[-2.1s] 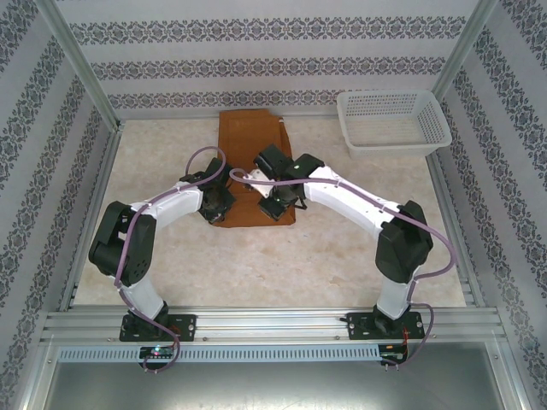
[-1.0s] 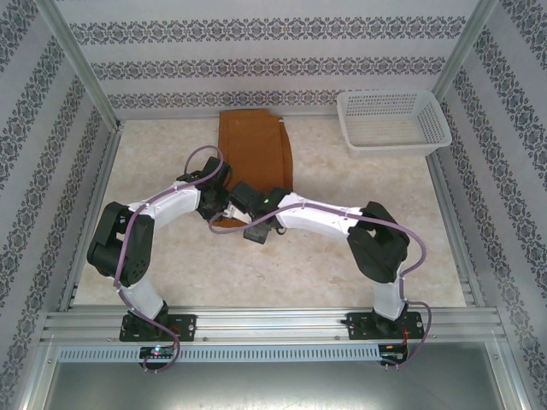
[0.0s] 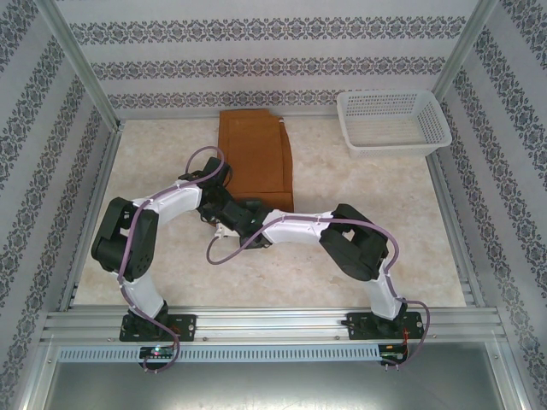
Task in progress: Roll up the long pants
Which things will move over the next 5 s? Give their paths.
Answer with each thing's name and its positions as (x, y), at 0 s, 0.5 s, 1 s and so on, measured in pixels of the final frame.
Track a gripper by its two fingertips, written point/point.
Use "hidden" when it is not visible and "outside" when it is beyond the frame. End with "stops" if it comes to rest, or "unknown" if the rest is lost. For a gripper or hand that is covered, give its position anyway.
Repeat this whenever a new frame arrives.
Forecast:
brown long pants: (255, 167) (254, 165) (254, 163) (254, 161) (254, 156) (257, 159) (261, 162) (261, 170) stops
robot's left gripper: (223, 210)/(224, 210) (222, 206)/(222, 206) (222, 201)/(222, 201) (217, 187)/(217, 187) (215, 185)/(215, 185) (221, 194)/(221, 194) (222, 189)/(222, 189) (210, 193)/(210, 193) (198, 195)/(198, 195) (235, 217)/(235, 217) (242, 191)/(242, 191)
robot's right gripper: (252, 233)/(252, 205) (252, 229)/(249, 201) (251, 226)/(250, 199) (248, 213)/(248, 186) (251, 201)/(254, 179) (260, 197)/(261, 196) (264, 203)/(265, 201) (259, 209)/(261, 208) (260, 213)/(262, 212) (259, 207)/(261, 207) (260, 206)/(261, 206)

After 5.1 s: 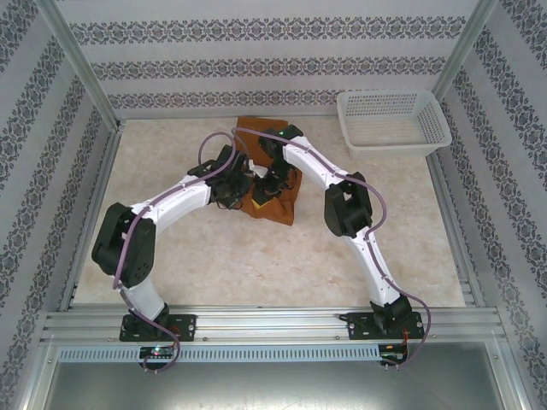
brown long pants: (263, 173) (261, 170) (261, 169) (261, 168) (262, 165) (260, 164) (259, 162) (259, 159) (258, 156) (260, 159) (261, 167)
robot's left gripper: (243, 191)/(243, 191) (239, 193)/(239, 193) (238, 192)/(238, 192) (238, 192)/(238, 192) (241, 190)/(241, 189) (237, 191)/(237, 191) (237, 191)/(237, 191) (236, 190)/(236, 190) (231, 184)/(231, 184) (220, 165)/(221, 165) (208, 184)/(208, 184)
robot's right gripper: (260, 207)/(261, 206) (262, 207)/(278, 203) (271, 208)/(288, 200) (278, 207)/(279, 206) (291, 202)/(292, 202) (282, 198)/(302, 188) (261, 230)/(273, 207) (262, 217)/(269, 194) (261, 199)/(262, 198) (264, 197)/(264, 196) (267, 196)/(267, 195)

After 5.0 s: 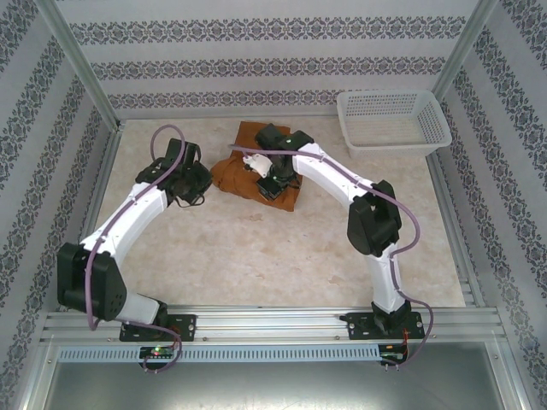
brown long pants: (261, 167) (263, 169) (264, 166) (265, 164) (264, 163) (258, 161) (249, 162) (243, 162) (241, 161) (238, 160) (243, 168)
robot's left gripper: (208, 184)/(208, 184) (223, 185)/(223, 185) (240, 173)/(240, 173) (254, 169)/(254, 168) (254, 169)/(254, 169) (253, 169)/(253, 169) (242, 176)/(242, 176) (238, 179)/(238, 179) (236, 178)/(236, 178) (236, 176)/(236, 176) (242, 180)/(242, 180)
robot's right gripper: (267, 196)/(267, 195) (265, 198)/(265, 198) (267, 194)/(267, 194) (265, 188)/(278, 188) (268, 194)/(276, 188) (284, 195)/(284, 195) (277, 193)/(296, 182) (274, 209)/(289, 186) (268, 201)/(279, 176) (266, 180)/(270, 171) (273, 193)/(275, 190)

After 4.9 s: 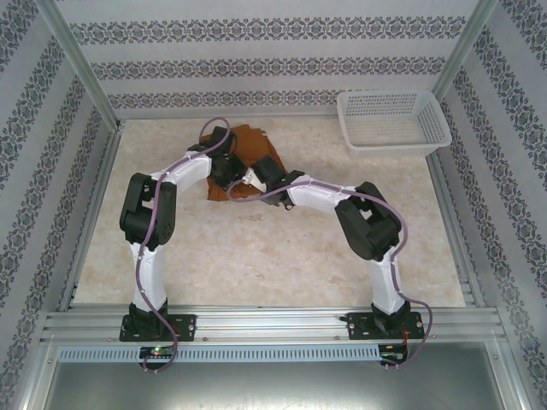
brown long pants: (242, 163) (247, 190) (227, 214) (226, 215) (223, 213) (216, 210) (210, 208) (211, 209) (211, 208) (210, 205) (211, 202)
robot's left gripper: (240, 179)/(240, 179) (232, 174)/(232, 173) (218, 174)/(218, 174) (212, 192)/(212, 192) (209, 203)/(209, 203) (207, 195)/(207, 195) (185, 179)/(185, 179) (188, 209)/(188, 209) (200, 201)/(200, 201) (200, 198)/(200, 198) (200, 195)/(200, 195)
robot's right gripper: (272, 188)/(274, 185) (271, 212)/(273, 209) (257, 226)/(260, 224) (256, 231)/(258, 229) (250, 226)/(252, 225) (236, 222)/(239, 221) (235, 222)/(237, 222) (234, 221)/(236, 221) (235, 224)/(244, 223) (238, 230)/(256, 208) (228, 245)/(235, 216)

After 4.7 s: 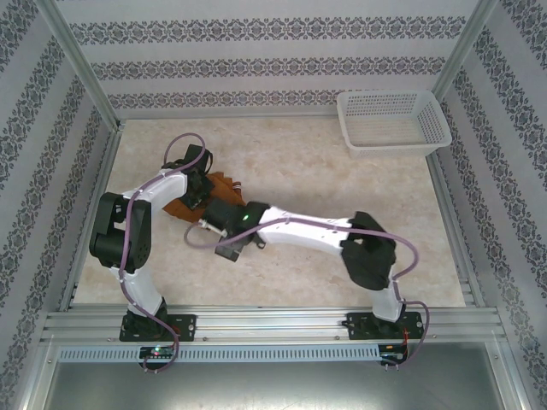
brown long pants: (209, 204) (211, 201) (213, 197) (215, 195) (220, 195) (222, 195) (218, 190) (264, 183) (277, 153) (312, 107) (371, 95)
robot's left gripper: (201, 197)/(201, 197) (198, 191)/(198, 191) (199, 191)/(199, 191) (202, 191)/(203, 191) (209, 193)/(209, 193) (212, 192)/(212, 192) (214, 169)/(214, 169) (173, 119)/(173, 119) (171, 157)/(171, 156) (172, 158)/(172, 158) (174, 160)/(174, 160)
robot's right gripper: (229, 246)/(243, 218) (222, 235)/(227, 208) (221, 226)/(226, 199) (207, 214)/(215, 187) (215, 220)/(221, 193) (224, 215)/(228, 203) (229, 204)/(231, 201) (263, 188)/(265, 188) (285, 146)/(287, 147) (314, 98)/(315, 100) (376, 87)/(377, 89)

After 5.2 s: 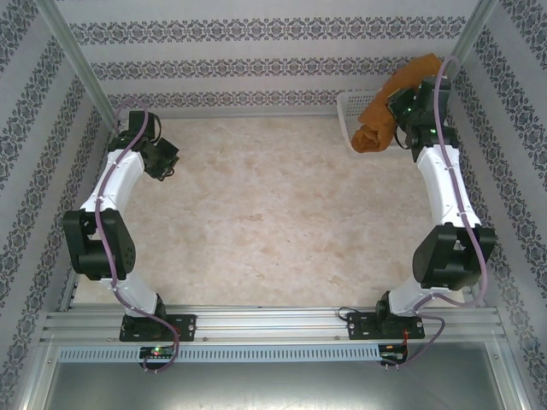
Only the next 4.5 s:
brown long pants: (397, 102) (398, 115) (395, 118) (392, 117) (394, 122) stops
robot's left gripper: (175, 163)/(175, 163) (177, 166)/(178, 166) (179, 172)/(179, 172) (178, 168)/(178, 168) (178, 172)/(178, 172) (157, 165)/(157, 165) (128, 177)/(156, 161) (126, 212)/(156, 199) (139, 212)/(168, 204) (162, 194)/(190, 194)
robot's right gripper: (395, 97)/(397, 99) (405, 110)/(407, 112) (394, 102)/(395, 104) (389, 108)/(399, 122) (425, 95)/(426, 96) (398, 109)/(398, 109) (391, 102)/(414, 117) (380, 179)/(410, 188) (362, 185)/(391, 189) (353, 186)/(383, 186)

